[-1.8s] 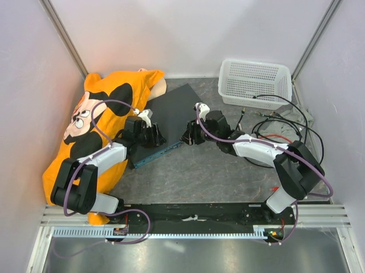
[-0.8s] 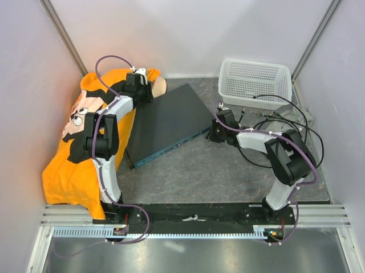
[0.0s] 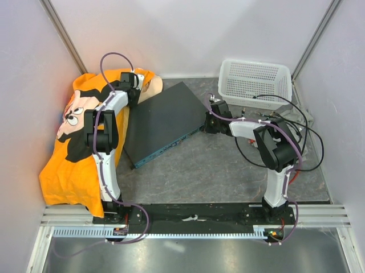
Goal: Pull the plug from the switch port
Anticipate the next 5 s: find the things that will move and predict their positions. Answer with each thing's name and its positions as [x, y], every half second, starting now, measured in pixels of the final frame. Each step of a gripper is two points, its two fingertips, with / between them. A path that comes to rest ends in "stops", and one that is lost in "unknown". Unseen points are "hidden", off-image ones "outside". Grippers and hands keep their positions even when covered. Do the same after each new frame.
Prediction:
dark grey network switch: [162, 123] [158, 120] stops
beige cloth hat: [147, 85] [141, 83] [137, 82] stops
robot's left gripper: [134, 105]/[134, 105] [148, 112]/[148, 112] [157, 130]/[157, 130] [137, 167]/[137, 167] [137, 165]/[137, 165] [159, 163]/[159, 163] [169, 148]/[169, 148] [159, 122]/[159, 122] [156, 120]/[157, 120] stops
robot's right gripper: [203, 129]/[203, 129] [202, 113]/[202, 113] [204, 111]/[206, 111] [207, 104]/[211, 105] [211, 110]/[215, 110] [211, 111]/[216, 112] [205, 122]/[212, 122] [192, 131]/[194, 134] [184, 129]/[185, 132] [183, 129]/[184, 131] [181, 129]/[182, 130]

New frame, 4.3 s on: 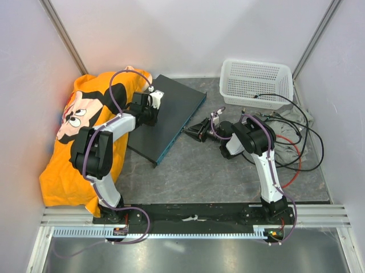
dark grey network switch: [159, 118] [158, 117] [157, 117] [156, 117] [155, 117] [155, 116] [154, 116] [153, 116] stops
robot's right gripper: [184, 130]/[185, 132] [181, 128]/[182, 130] [181, 129]/[182, 130] [181, 129]/[182, 130] [181, 129]/[182, 131] [181, 129]/[182, 131] [180, 130]/[181, 131] [180, 130]/[181, 131] [180, 132]/[180, 132] [176, 131]/[176, 131] [186, 141]/[189, 142]

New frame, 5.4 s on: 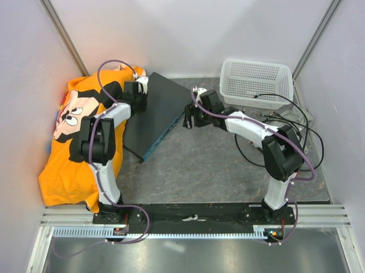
dark grey network switch: [150, 115] [152, 116] [154, 117] [155, 118] [157, 118] [159, 119] [161, 120] [163, 121] [164, 122] [166, 123] [168, 124]
robot's left gripper: [140, 104]/[145, 105] [118, 97]/[123, 98] [123, 102]/[124, 103] [128, 108]/[128, 108] [137, 119]/[138, 119] [166, 116]/[168, 117] [178, 123]/[180, 124] [178, 126]/[180, 127] [180, 127]/[182, 127] [181, 128]/[183, 128] [184, 129]/[186, 130]
robot's right gripper: [185, 125]/[197, 122] [186, 123]/[200, 119] [184, 127]/[197, 122] [175, 135]/[182, 138] [189, 136]/[194, 140] [201, 137]/[207, 140] [201, 135]/[208, 138] [201, 135]/[208, 138] [201, 136]/[211, 139] [200, 135]/[210, 137] [204, 139]/[215, 140]

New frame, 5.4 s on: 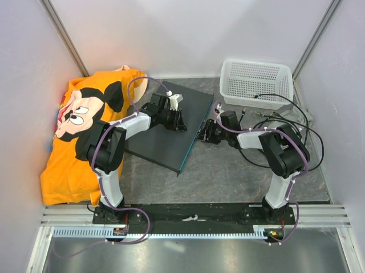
dark grey network switch: [169, 125] [169, 125] [169, 125] [169, 125] [169, 125] [168, 123] [163, 120] stops
robot's right gripper: [196, 139]/[202, 140] [199, 137]/[203, 140] [198, 136]/[201, 139] [198, 136]/[200, 139] [197, 135]/[199, 139] [195, 133]/[196, 135] [194, 125]/[194, 125] [192, 126]/[196, 128] [191, 126]/[193, 128] [191, 127]/[193, 127] [183, 143]/[185, 141]

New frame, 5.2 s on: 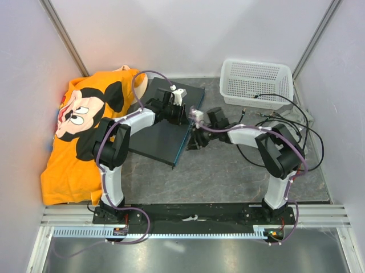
robot's left gripper: [185, 123]/[188, 124] [158, 121]/[162, 121] [153, 118]/[156, 118] stops
robot's right gripper: [186, 149]/[189, 146] [194, 133]/[198, 135] [193, 121]/[195, 123] [193, 121]/[194, 123] [193, 124]/[194, 126] [192, 124]/[192, 125] stops

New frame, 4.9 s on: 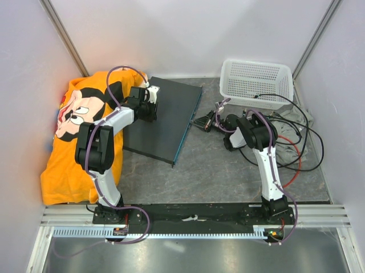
robot's left gripper: [154, 118]/[156, 119] [153, 118]/[156, 119] [128, 119]/[128, 119] [126, 123]/[127, 123] [126, 123]/[127, 124] stops
robot's right gripper: [190, 123]/[190, 123] [192, 100]/[205, 97] [194, 114]/[200, 114] [191, 129]/[194, 130] [190, 129]/[191, 130] [189, 126]/[189, 128] [189, 126]/[189, 128] [189, 127]/[189, 128] [189, 127]/[189, 128] [189, 125]/[190, 127] [190, 124]/[190, 126]

